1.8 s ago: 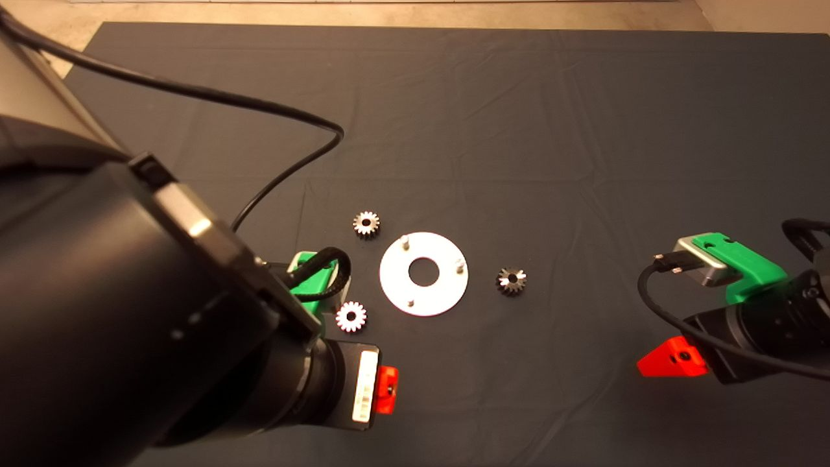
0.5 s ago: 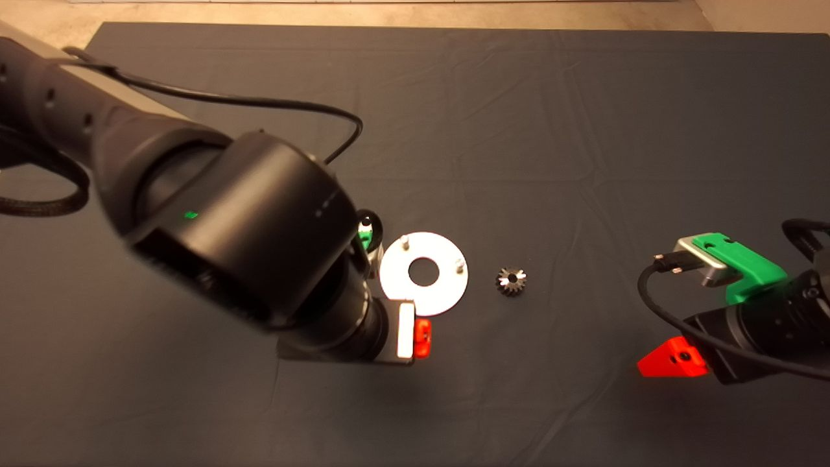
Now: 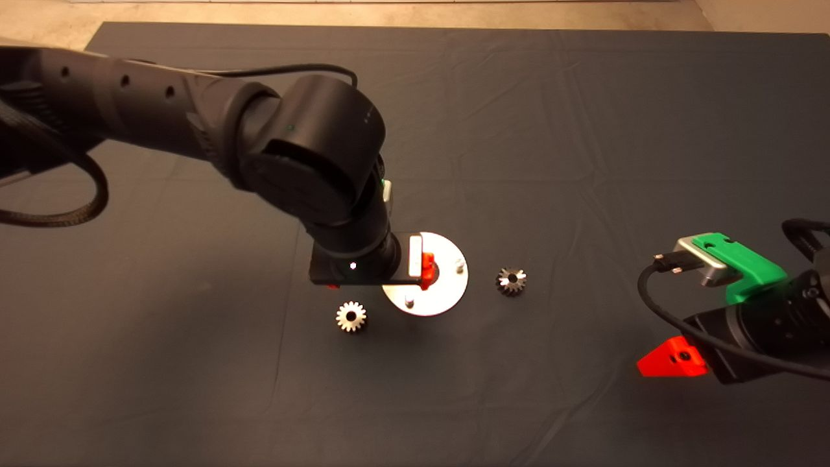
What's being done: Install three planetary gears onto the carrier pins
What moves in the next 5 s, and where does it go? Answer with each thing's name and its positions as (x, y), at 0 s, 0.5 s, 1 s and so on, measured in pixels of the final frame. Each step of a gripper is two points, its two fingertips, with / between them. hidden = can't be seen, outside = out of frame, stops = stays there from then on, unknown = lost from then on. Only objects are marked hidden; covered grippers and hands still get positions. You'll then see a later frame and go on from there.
robot's left gripper: (346, 289)/(420, 286) (346, 249)/(409, 247) (351, 231)/(410, 232) (350, 231)/(406, 233) (350, 238)/(405, 241) (350, 236)/(404, 241) (346, 233)/(400, 238) (344, 229)/(398, 232) (356, 231)/(410, 233) (343, 229)/(396, 230) (340, 227)/(391, 229)

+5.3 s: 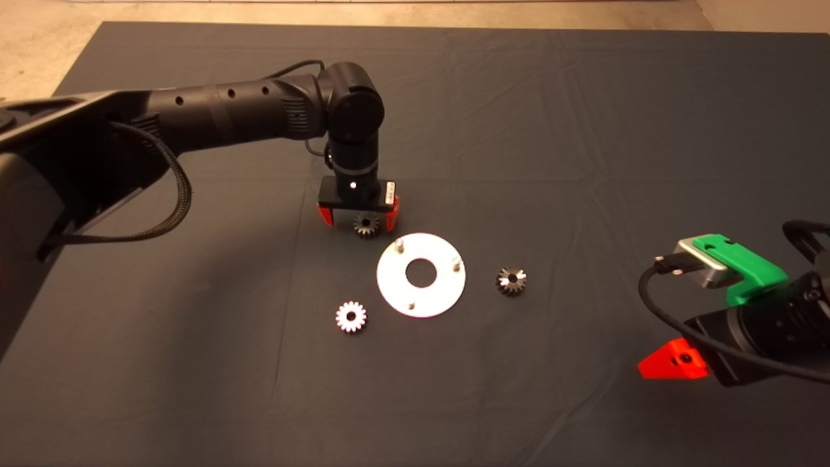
small silver gear: (366, 224) (366, 224) (366, 224) (364, 224) (363, 224) (362, 224) (361, 224) (358, 206) (366, 210) (375, 219) (389, 228)
robot's left gripper: (340, 226)/(388, 227) (345, 226)/(387, 226) (348, 226)/(385, 226) (349, 225)/(381, 226) (352, 225)/(379, 226) (355, 225)/(376, 226) (355, 225)/(375, 225) (354, 209)/(373, 210) (368, 216)/(389, 218) (372, 224)/(393, 224) (384, 227)/(406, 228)

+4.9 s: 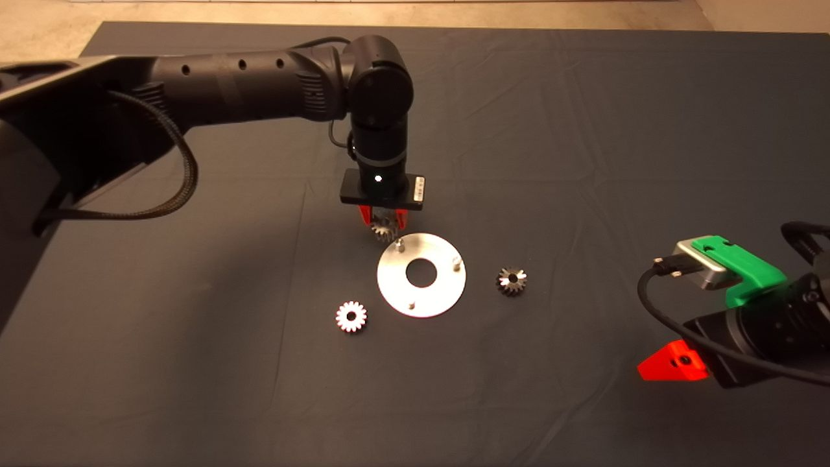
small silver gear: (384, 227) (398, 232) (400, 233) (398, 233) (398, 234) (398, 236) stops

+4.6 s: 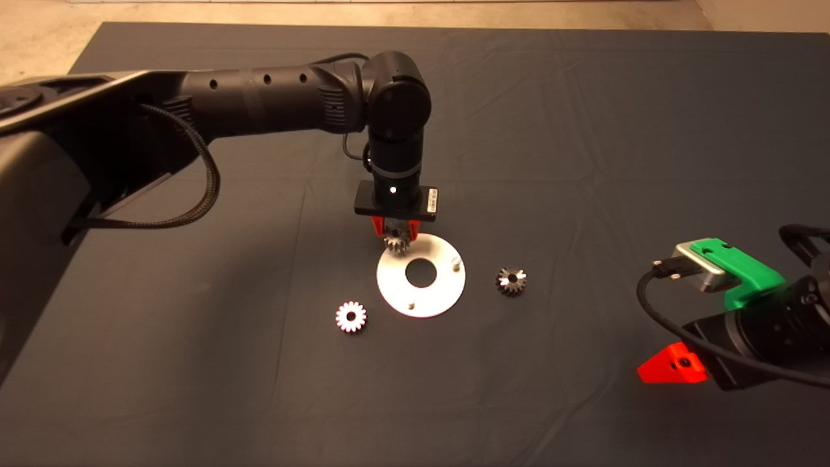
robot's left gripper: (391, 237)/(411, 238) (392, 240)/(412, 241) (392, 244)/(413, 245) (389, 249)/(415, 250) (387, 251)/(421, 254) (374, 251)/(414, 253) (360, 255)/(411, 258) (326, 273)/(384, 273) (321, 287)/(380, 283) (325, 316)/(383, 312) (327, 331)/(384, 327)

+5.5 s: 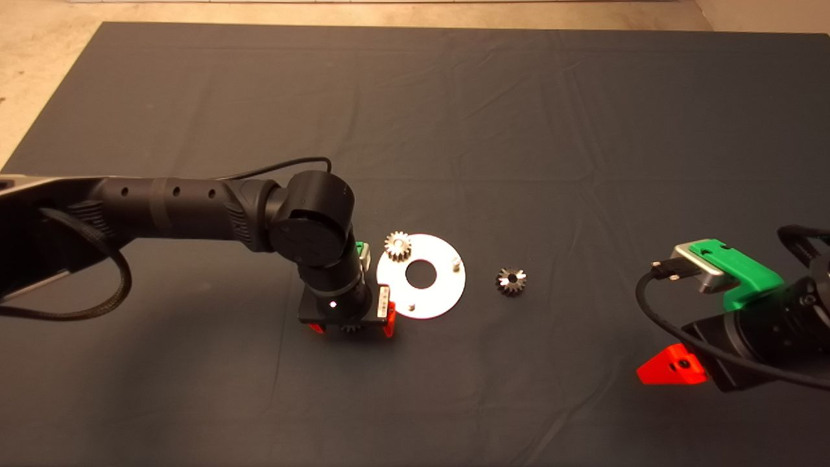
robot's left gripper: (330, 333)/(386, 332) (329, 327)/(384, 329) (329, 324)/(383, 326) (331, 321)/(379, 322) (332, 321)/(377, 322) (333, 321)/(376, 322) (337, 321)/(372, 322) (340, 321)/(369, 322) (343, 321)/(367, 322) (345, 322)/(367, 322) (350, 323)/(371, 324)

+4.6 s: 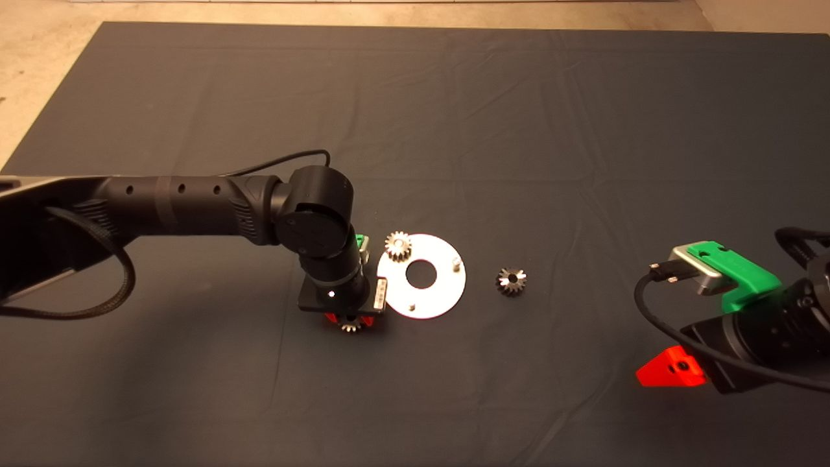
small silver gear: (351, 318) (356, 321) (369, 318) (391, 305) (392, 305) (402, 295) (410, 289) (416, 287) (417, 291) (417, 301) (416, 311)
robot's left gripper: (346, 322)/(367, 322) (353, 325)/(373, 326) (359, 327)/(379, 328) (385, 306)/(406, 308) (387, 307)/(408, 309) (393, 303)/(414, 305) (411, 290)/(432, 293) (412, 290)/(433, 293) (411, 293)/(431, 295) (412, 303)/(433, 305) (411, 317)/(432, 320)

